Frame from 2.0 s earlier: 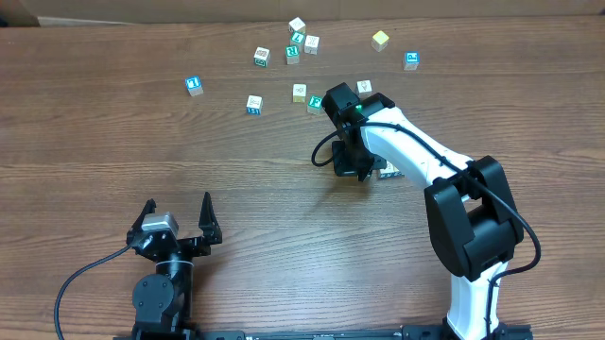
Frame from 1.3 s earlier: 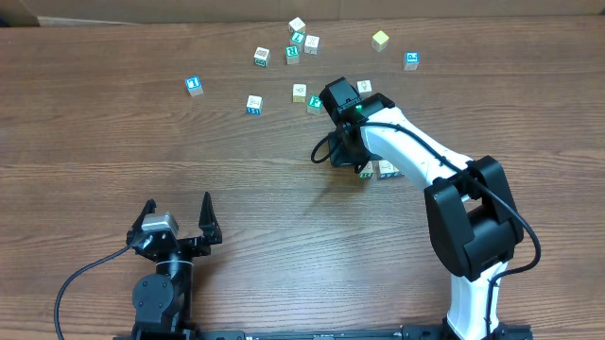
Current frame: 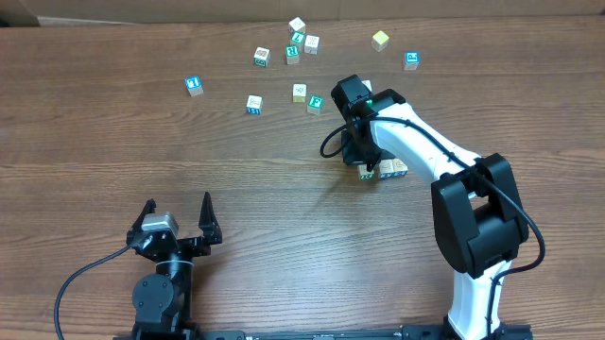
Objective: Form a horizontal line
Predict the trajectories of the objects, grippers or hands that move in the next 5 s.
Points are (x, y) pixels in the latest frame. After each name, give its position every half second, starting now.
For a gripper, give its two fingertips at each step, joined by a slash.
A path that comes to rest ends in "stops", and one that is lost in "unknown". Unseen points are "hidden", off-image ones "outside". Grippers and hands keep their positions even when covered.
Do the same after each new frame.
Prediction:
robot's right gripper: (367, 158)/(367, 158) (362, 150)/(362, 150) (352, 166)/(352, 166) (355, 169)/(355, 169) (362, 169)/(362, 169) (363, 169)/(363, 169) (365, 169)/(365, 169) (365, 169)/(365, 169) (347, 120)/(347, 120) (305, 61)/(335, 60) (299, 92)/(332, 90)

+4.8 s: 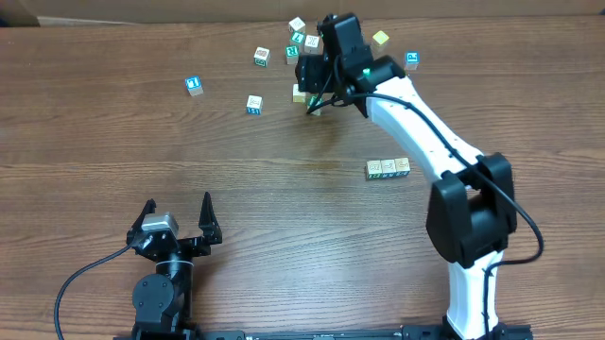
green letter block: (315, 105) hidden (315, 105) hidden hidden hidden hidden hidden hidden (335, 119) (350, 149)
robot's right gripper: (299, 73)/(333, 71) (303, 109)/(337, 107) (321, 114)/(343, 113) (327, 102)/(333, 103) (314, 97)/(334, 97) (310, 98)/(330, 98) (312, 97)/(327, 96) (314, 100)/(327, 98) (317, 103)/(327, 101) (333, 117)/(343, 115) (344, 146)/(355, 144)

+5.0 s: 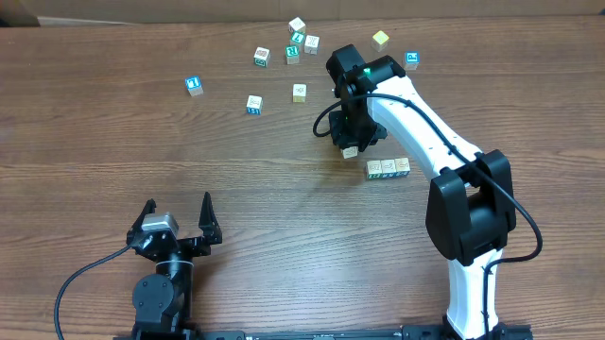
green letter block: (350, 149) (348, 156) (349, 162) (352, 166) (353, 168) stops
robot's right gripper: (344, 146)/(355, 144) (343, 153)/(354, 152) (341, 159)/(358, 157) (345, 151)/(346, 150) (343, 154)/(343, 154) (346, 159)/(346, 159) (347, 153)/(347, 153) (348, 151)/(348, 151) (349, 154)/(349, 154) stops

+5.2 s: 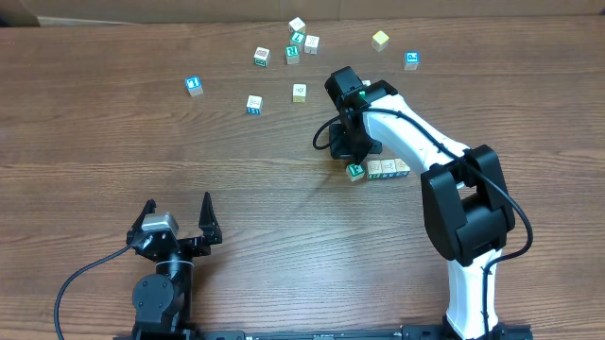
robot's right gripper: (347, 156)/(347, 156) (343, 167)/(343, 167) (347, 167)/(347, 167) (351, 169)/(351, 169) (352, 169)/(352, 169) (353, 170)/(353, 170) (353, 170)/(353, 170) (345, 156)/(345, 156) (350, 122)/(383, 124) (386, 109)/(430, 117) (387, 109)/(430, 117)

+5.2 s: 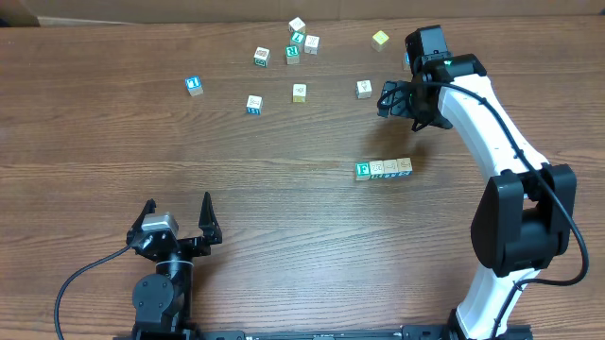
robot's right gripper: (387, 109)/(430, 117) (387, 109)/(430, 117) (387, 109)/(430, 117) (387, 109)/(430, 117) (401, 78)/(450, 88) (435, 69)/(492, 80) (419, 115)/(469, 123) (409, 162)/(453, 162) (410, 187)/(453, 185) (412, 198)/(456, 194) (421, 193)/(468, 187)

